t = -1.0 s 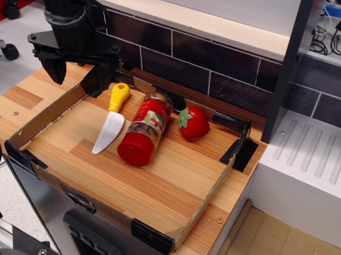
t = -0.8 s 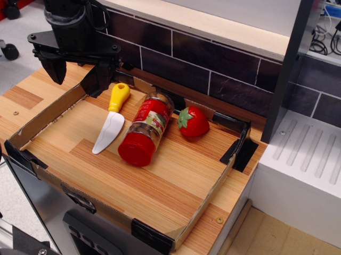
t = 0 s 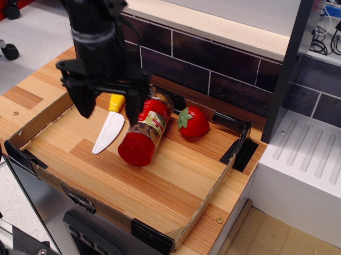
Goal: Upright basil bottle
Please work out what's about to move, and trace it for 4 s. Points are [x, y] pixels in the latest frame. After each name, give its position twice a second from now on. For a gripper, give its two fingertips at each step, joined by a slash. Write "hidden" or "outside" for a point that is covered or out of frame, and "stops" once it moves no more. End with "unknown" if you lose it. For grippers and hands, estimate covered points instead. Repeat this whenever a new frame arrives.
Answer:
basil bottle with red cap: [146, 129] [146, 129] [146, 129] [146, 129] [147, 129] [136, 137] [129, 150] [136, 142] [136, 147]
black robot gripper: [87, 117]/[133, 124] [101, 136]/[148, 144] [107, 150]/[153, 158] [112, 157]/[156, 166] [115, 159]/[155, 168] [102, 161]/[146, 169] [95, 155]/[146, 162] [103, 139]/[157, 142] [107, 142]/[160, 143]

